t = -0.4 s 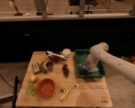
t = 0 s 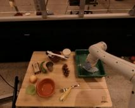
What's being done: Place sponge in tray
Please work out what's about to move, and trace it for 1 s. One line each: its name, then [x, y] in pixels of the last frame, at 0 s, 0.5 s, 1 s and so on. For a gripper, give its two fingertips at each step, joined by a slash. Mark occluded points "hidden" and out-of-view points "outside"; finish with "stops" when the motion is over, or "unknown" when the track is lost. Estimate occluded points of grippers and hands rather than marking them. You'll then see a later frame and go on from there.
robot's right gripper: [89, 66]/[89, 65] [89, 65]/[88, 65] [89, 65]/[85, 62]

